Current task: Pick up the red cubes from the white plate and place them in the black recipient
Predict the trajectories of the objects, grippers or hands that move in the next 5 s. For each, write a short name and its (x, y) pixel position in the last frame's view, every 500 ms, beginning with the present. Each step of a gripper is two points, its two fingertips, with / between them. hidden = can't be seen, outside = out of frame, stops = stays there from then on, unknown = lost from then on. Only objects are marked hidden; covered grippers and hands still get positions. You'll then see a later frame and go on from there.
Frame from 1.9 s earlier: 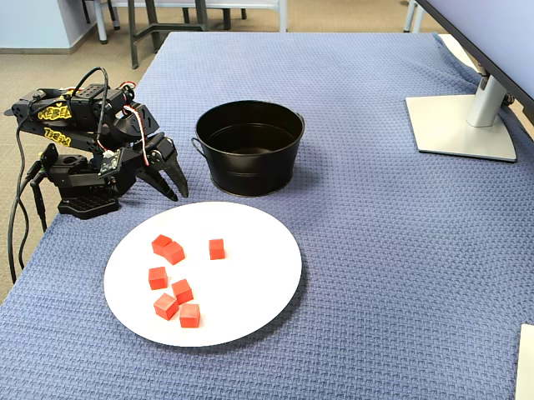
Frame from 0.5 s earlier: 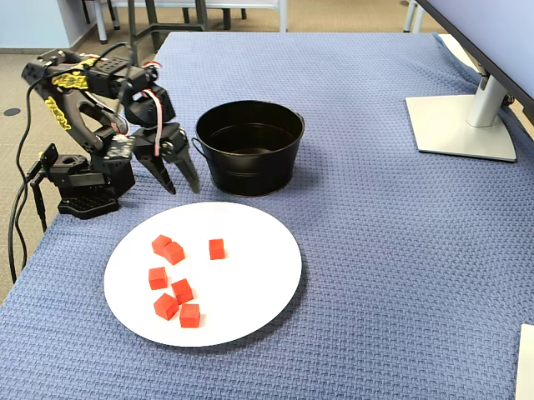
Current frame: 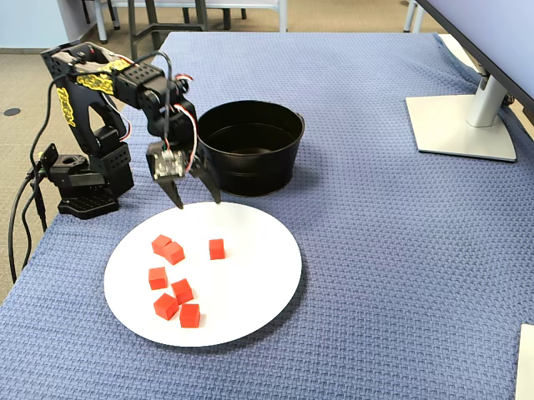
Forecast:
red cube: (217, 249) (217, 249) (219, 249) (227, 198) (234, 146) (242, 111) (249, 142) (250, 148) stops
red cube: (173, 253) (173, 253) (173, 253) (173, 253) (173, 253) (173, 253) (173, 253) (173, 253) (173, 253) (173, 253) (183, 240)
gripper: (187, 212)/(209, 209) (194, 233)/(216, 227) (214, 251)/(234, 246) (216, 257)/(226, 255) (215, 201)/(217, 200) (238, 107)/(248, 100) (215, 170)/(246, 159) (176, 227)/(196, 219) (170, 246)/(189, 236) (169, 264)/(187, 254) (173, 265)/(176, 264)

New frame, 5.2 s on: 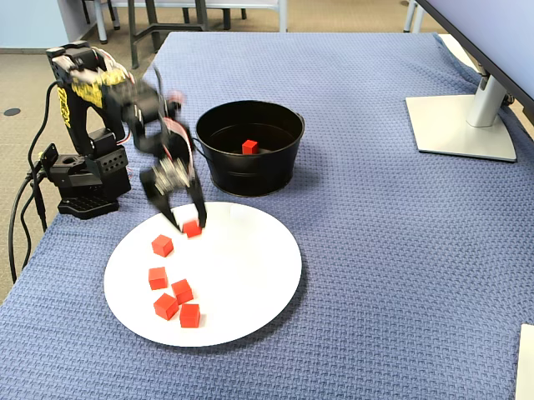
red cube: (192, 228) (226, 170) hidden hidden hidden hidden hidden hidden hidden hidden hidden
red cube: (162, 245) (162, 245) (162, 245) (162, 245) (163, 245) (162, 246) (178, 222) (209, 156) (229, 139) (235, 157) (235, 157)
gripper: (188, 242)/(191, 241) (217, 124)/(222, 121) (212, 146)/(239, 132) (168, 220)/(191, 209) (162, 236)/(181, 223) (155, 257)/(170, 246) (169, 258)/(172, 257) (212, 149)/(215, 147) (219, 126)/(243, 108) (184, 202)/(206, 194) (151, 260)/(171, 257)

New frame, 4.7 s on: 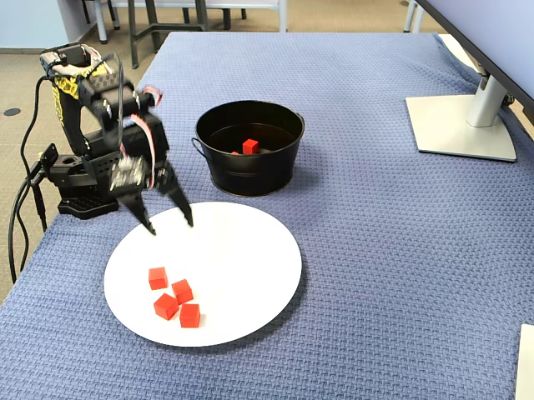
red cube: (158, 278) (158, 278) (158, 278) (181, 225) (208, 169) (226, 132) hidden hidden hidden hidden hidden
gripper: (162, 237)/(183, 232) (147, 272)/(167, 270) (149, 287)/(163, 285) (162, 271)/(165, 271) (209, 166)/(211, 165) (236, 136)/(238, 135) (230, 149)/(255, 134) (181, 229)/(204, 224) (173, 287)/(199, 277) (174, 300)/(198, 292) (177, 302)/(180, 301)

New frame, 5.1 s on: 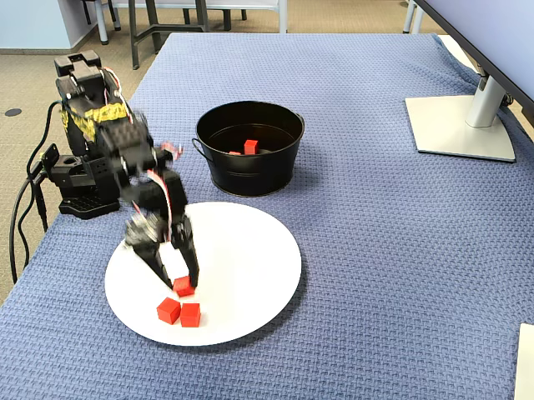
red cube: (184, 287) (224, 166) (234, 134) hidden hidden hidden hidden hidden hidden hidden hidden
red cube: (169, 311) (169, 311) (169, 311) (169, 311) (169, 311) (169, 311) (168, 312) (171, 301) (202, 229) (233, 157) (244, 142)
red cube: (190, 316) (190, 316) (190, 316) (190, 316) (190, 316) (190, 316) (190, 316) (190, 317) (195, 316) (200, 315) (202, 315)
gripper: (178, 300)/(181, 299) (221, 177)/(224, 176) (224, 110)/(237, 98) (211, 179)/(237, 167) (159, 265)/(183, 253) (143, 305)/(166, 293) (149, 325)/(170, 313) (159, 331)/(164, 328) (190, 281)/(193, 280) (234, 159)/(236, 157) (243, 126)/(265, 106)

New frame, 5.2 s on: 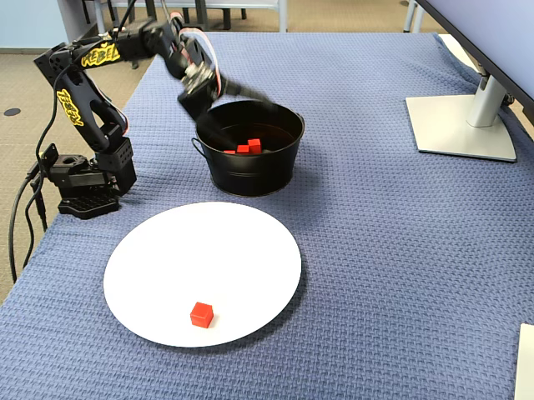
red cube: (202, 315) (202, 315) (202, 315) (202, 315) (203, 303) (207, 272) (231, 150) hidden hidden hidden hidden
gripper: (244, 146)/(275, 121) (210, 236)/(238, 225) (209, 272)/(229, 275) (195, 303)/(213, 309) (196, 315)/(204, 317) (201, 289)/(204, 289) (229, 154)/(232, 153) (228, 132)/(248, 118) (217, 164)/(232, 155) (186, 193)/(188, 192) (178, 196)/(178, 196)

